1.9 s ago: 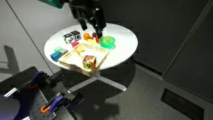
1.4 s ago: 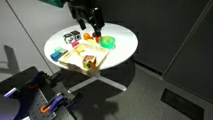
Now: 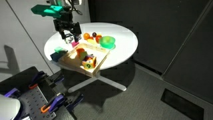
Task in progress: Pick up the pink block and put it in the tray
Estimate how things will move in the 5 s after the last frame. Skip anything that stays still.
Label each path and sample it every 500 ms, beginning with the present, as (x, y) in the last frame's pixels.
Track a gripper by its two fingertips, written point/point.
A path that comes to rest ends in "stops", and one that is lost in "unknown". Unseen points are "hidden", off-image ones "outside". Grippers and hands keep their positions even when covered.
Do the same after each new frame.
gripper: (77, 42)/(65, 39) (73, 42)/(63, 39) (73, 41)/(64, 38) (75, 39)/(66, 36) (75, 39)/(66, 36) (72, 43)/(64, 40) (72, 43)/(64, 40) (73, 43)/(64, 41) (75, 42)/(67, 40) (77, 42)/(69, 41) (77, 43)/(70, 42)

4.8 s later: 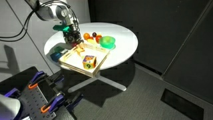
pink block: (75, 45) (74, 45) (74, 45) (73, 44) (74, 42) (76, 41) (79, 40) (83, 41) (89, 43) (91, 47) (92, 52)
gripper: (77, 43)/(69, 41) (78, 44)/(70, 42) (77, 45)/(72, 44) (77, 45)/(73, 44) (77, 43)/(73, 42) (78, 40)/(74, 39) (79, 40)/(75, 38) (84, 41)/(80, 39) (91, 43)/(87, 41) (94, 44)/(90, 42) (94, 44)/(89, 41)

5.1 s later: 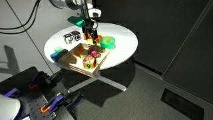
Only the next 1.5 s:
gripper: (94, 43)/(88, 39) (88, 36)/(81, 32) (79, 32)/(71, 29) (72, 28)/(64, 25)

